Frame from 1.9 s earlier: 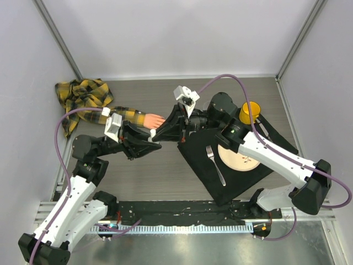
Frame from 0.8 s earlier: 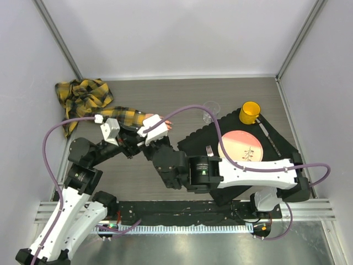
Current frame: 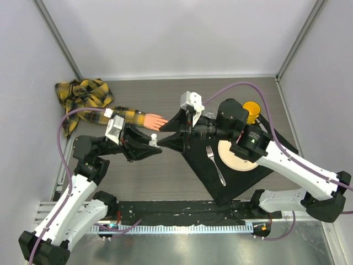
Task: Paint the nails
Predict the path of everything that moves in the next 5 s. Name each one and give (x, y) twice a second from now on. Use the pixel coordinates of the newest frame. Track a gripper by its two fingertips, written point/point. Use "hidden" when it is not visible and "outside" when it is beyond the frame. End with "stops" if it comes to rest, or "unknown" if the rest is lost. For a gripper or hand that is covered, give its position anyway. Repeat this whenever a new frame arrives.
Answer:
small nail polish bottle with white cap: (154, 141) (153, 142) hidden (152, 132) (153, 136) (151, 135) (149, 133) hidden (153, 135) stops
robot's left gripper: (161, 145)/(161, 150) (161, 148)/(160, 153) (157, 137)/(158, 141) (156, 135)/(158, 140) (159, 139)/(160, 143) (160, 142)/(160, 147) (160, 142)/(160, 147) (156, 135)/(157, 140) (157, 134)/(158, 138) (160, 142)/(161, 147) (160, 142)/(161, 147)
robot's right gripper: (157, 142)/(159, 129) (151, 144)/(151, 141) (145, 134)/(146, 132) (142, 136)/(156, 128) (159, 132)/(166, 118) (154, 143)/(154, 135) (149, 141)/(149, 137) (147, 133)/(151, 130) (149, 131)/(163, 116) (155, 137)/(156, 130) (150, 138)/(150, 136)

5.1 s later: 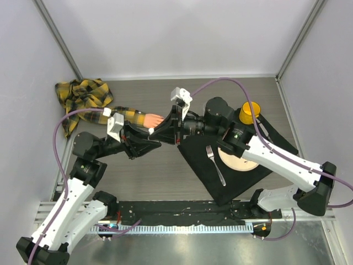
robot's right gripper: (149, 136)/(150, 133) (147, 131)/(155, 126) (160, 129)/(166, 118) (152, 142)/(153, 134) (149, 135)/(150, 133) (143, 134)/(154, 124) (154, 137)/(159, 125) (151, 140)/(151, 135) (148, 132)/(150, 130) (147, 135)/(158, 125) (157, 133)/(162, 121)

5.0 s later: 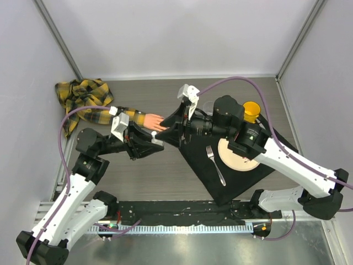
small nail polish bottle with white cap: (157, 139) (155, 139) (152, 132) (155, 133) (156, 135) (156, 136) hidden (156, 130) hidden hidden (169, 141)
robot's left gripper: (162, 142)/(163, 147) (162, 144)/(162, 149) (158, 135)/(160, 139) (161, 137)/(162, 141) (163, 142)/(163, 147) (162, 140)/(163, 144) (160, 137)/(162, 141) (161, 135)/(162, 139) (161, 135)/(163, 139) (161, 136)/(163, 139) (152, 126)/(161, 140)
robot's right gripper: (156, 135)/(160, 124) (152, 138)/(152, 137) (150, 130)/(152, 129) (155, 126)/(165, 116) (153, 142)/(155, 133) (153, 134)/(154, 133) (152, 135)/(159, 130) (157, 130)/(165, 120) (153, 135)/(158, 128) (150, 131)/(155, 126) (166, 132)/(168, 130)

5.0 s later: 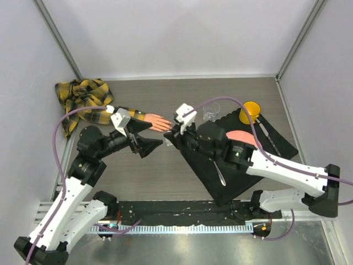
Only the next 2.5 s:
small nail polish bottle with white cap: (169, 141) (169, 151) (163, 162) hidden hidden (164, 164)
robot's left gripper: (152, 126)/(161, 140) (127, 114)/(145, 126) (126, 115)/(145, 125) (126, 115)/(145, 125) (127, 115)/(145, 125) (125, 112)/(144, 120)
robot's right gripper: (167, 132)/(168, 130) (168, 147)/(170, 145) (160, 157)/(162, 155) (160, 160)/(161, 158) (157, 161)/(165, 155) (158, 135)/(175, 128)

